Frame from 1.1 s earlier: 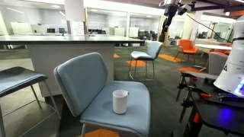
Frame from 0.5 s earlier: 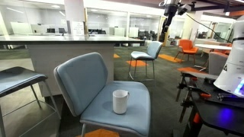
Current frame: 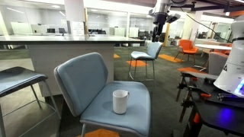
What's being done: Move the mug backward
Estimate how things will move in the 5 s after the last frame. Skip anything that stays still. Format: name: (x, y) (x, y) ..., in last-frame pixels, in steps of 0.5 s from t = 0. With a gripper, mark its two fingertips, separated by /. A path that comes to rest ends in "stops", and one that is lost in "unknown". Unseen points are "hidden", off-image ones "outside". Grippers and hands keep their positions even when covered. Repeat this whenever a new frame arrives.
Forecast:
white mug: (120, 102) (120, 102) (120, 102) (120, 102) (120, 102) (122, 102) (118, 99) (114, 98) (109, 97) (105, 96) (104, 96)
gripper: (153, 42)/(156, 42) (135, 61)/(138, 63) (122, 76)/(125, 78) (118, 88)/(123, 91) (118, 93)/(122, 95) (119, 95)/(120, 96) (117, 93)/(117, 94) (109, 91)/(109, 92) (104, 92)/(105, 93) (102, 90)/(102, 91) (101, 88)/(103, 91)

